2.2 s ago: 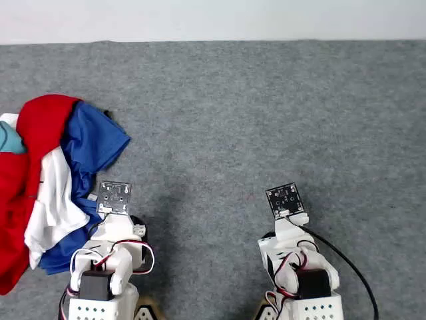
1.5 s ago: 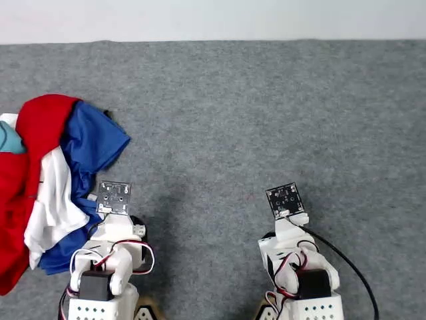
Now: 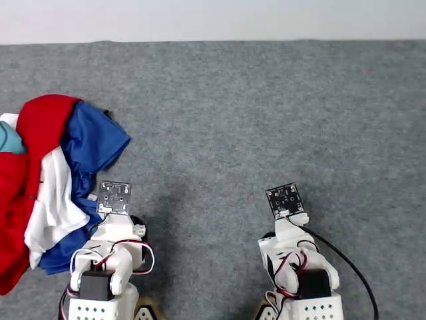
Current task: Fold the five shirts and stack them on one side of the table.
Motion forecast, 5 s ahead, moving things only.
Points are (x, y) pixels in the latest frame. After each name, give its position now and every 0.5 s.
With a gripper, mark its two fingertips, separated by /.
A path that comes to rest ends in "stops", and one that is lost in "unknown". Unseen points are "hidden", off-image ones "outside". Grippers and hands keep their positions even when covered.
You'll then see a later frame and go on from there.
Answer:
blue shirt: (85, 187) (85, 187) (85, 187) (85, 187) (85, 187) (85, 187) (85, 187) (85, 187) (85, 187) (92, 180) (123, 144)
white shirt: (52, 203) (52, 203) (52, 203) (52, 203) (52, 203) (52, 203) (52, 203) (52, 203) (52, 203) (54, 201) (67, 192)
left gripper: (125, 221)/(132, 221) (125, 221)/(132, 221) (120, 181)/(128, 181) (114, 165)/(127, 167) (108, 149)/(125, 153) (104, 132)/(124, 139) (102, 124)/(121, 135) (98, 119)/(116, 131) (101, 127)/(111, 134) (108, 122)/(112, 125) (133, 66)/(138, 69)

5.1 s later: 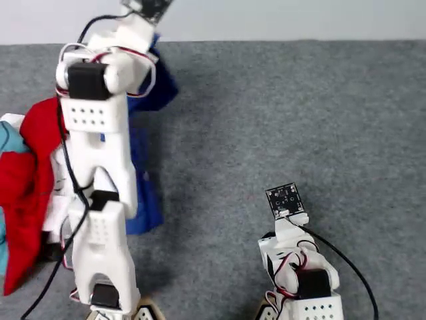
blue shirt: (130, 137) (223, 107) (198, 152) (199, 156) (199, 160) (199, 164) (199, 164) (199, 164) (199, 164) (199, 164) (200, 161)
red shirt: (32, 183) (43, 185) stops
white shirt: (70, 190) (90, 180) stops
left gripper: (138, 55)/(143, 58) (191, 35)/(198, 38) (200, 119)/(206, 122) (166, 125)/(177, 130) (132, 132)/(148, 138) (99, 138)/(118, 145) (99, 158)/(118, 165) (94, 178)/(112, 183) (81, 187)/(99, 190) (81, 190)/(99, 193) (81, 190)/(99, 193)
right gripper: (270, 235)/(276, 233) (270, 235)/(276, 233) (270, 235)/(276, 233) (267, 233)/(274, 232) (265, 232)/(272, 230) (263, 230)/(270, 228) (267, 202)/(280, 198) (262, 172)/(279, 164) (235, 153)/(250, 146) (225, 150)/(233, 146) (225, 128)/(230, 126)

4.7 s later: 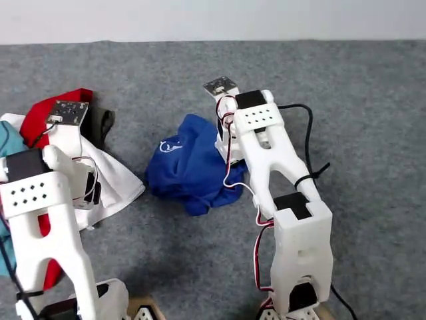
blue shirt: (199, 164) (201, 159) (208, 148) (245, 141) (274, 135) (274, 137) (274, 137) stops
left gripper: (81, 190)/(99, 193) (81, 190)/(99, 193) (81, 190)/(99, 193) (134, 175)/(151, 184) (182, 166)/(197, 179) (204, 178)/(217, 191) (214, 181)/(225, 193) (203, 164)/(211, 172) (192, 146)/(198, 152) (188, 141)/(196, 148) (190, 144)/(201, 155)
right gripper: (226, 149)/(230, 147) (225, 113)/(230, 111) (230, 69)/(236, 67) (291, 53)/(298, 51) (340, 41)/(347, 39) (337, 46)/(344, 44) stops

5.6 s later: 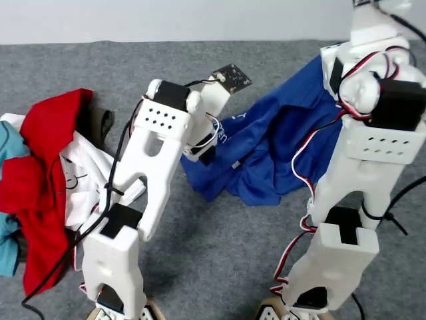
blue shirt: (270, 138) (270, 139) (270, 139) (270, 140) (270, 142) (270, 142) (270, 139) (243, 130) (254, 156) (264, 182) (269, 207)
left gripper: (191, 147)/(207, 163) (195, 156)/(210, 173) (200, 166)/(213, 182) (201, 170)/(213, 185) (200, 171)/(211, 185) (206, 177)/(209, 181) (199, 139)/(203, 143) (120, 63)/(126, 66) (100, 99)/(107, 101) (80, 135)/(88, 136) (62, 165)/(69, 167)
right gripper: (337, 47)/(344, 45) (337, 47)/(344, 45) (337, 47)/(344, 45) (336, 50)/(342, 48) (333, 56)/(339, 54) (332, 57)/(339, 55) (338, 51)/(345, 49) (407, 46)/(415, 45) outside outside outside

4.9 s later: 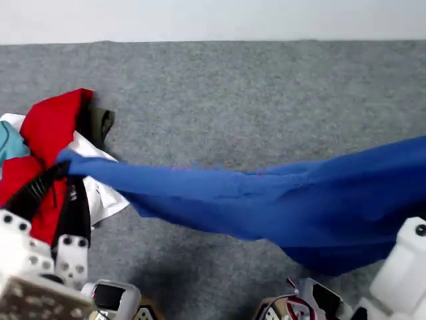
blue shirt: (273, 203) (253, 221) (266, 181) (259, 178) (252, 169) (249, 161) (248, 159) (248, 166) (249, 177) (250, 185) (250, 191)
left gripper: (65, 163)/(72, 165) (51, 172)/(59, 175) (99, 141)/(106, 143) (126, 137)/(133, 140) (130, 112)/(136, 114) (138, 90)/(143, 92) (145, 94)/(150, 97) (153, 111)/(157, 114) (161, 135)/(164, 139) (161, 155)/(162, 160) (154, 173)/(156, 178)
right gripper: outside outside outside (359, 75)/(365, 73) (352, 69)/(359, 67) (343, 58)/(350, 57) (342, 51)/(348, 49) (339, 66)/(346, 65) (336, 97)/(342, 95) (332, 129)/(338, 127) (328, 162)/(334, 160)

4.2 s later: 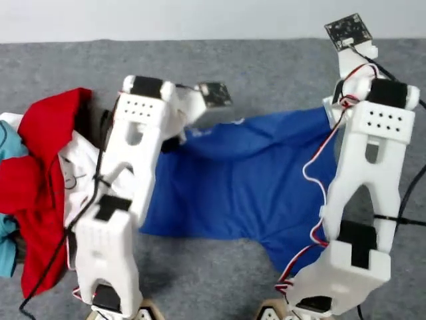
blue shirt: (250, 182) (250, 187) (250, 193) (250, 198) stops
left gripper: (164, 145)/(166, 149) (158, 163)/(160, 167) (152, 181)/(153, 185) (146, 199)/(146, 203) (145, 204)/(145, 210) (144, 209)/(144, 217) (140, 208)/(142, 218) (136, 203)/(140, 214) (131, 198)/(138, 210) (130, 201)/(137, 214) (128, 206)/(136, 220)
right gripper: (335, 109)/(341, 107) (331, 142)/(337, 140) (327, 175)/(332, 173) (323, 209)/(328, 206) (324, 215)/(330, 212) (326, 222)/(333, 219) (324, 230)/(332, 225) (319, 238)/(330, 231) (314, 247)/(329, 237) (308, 253)/(321, 242) (301, 258)/(311, 245)

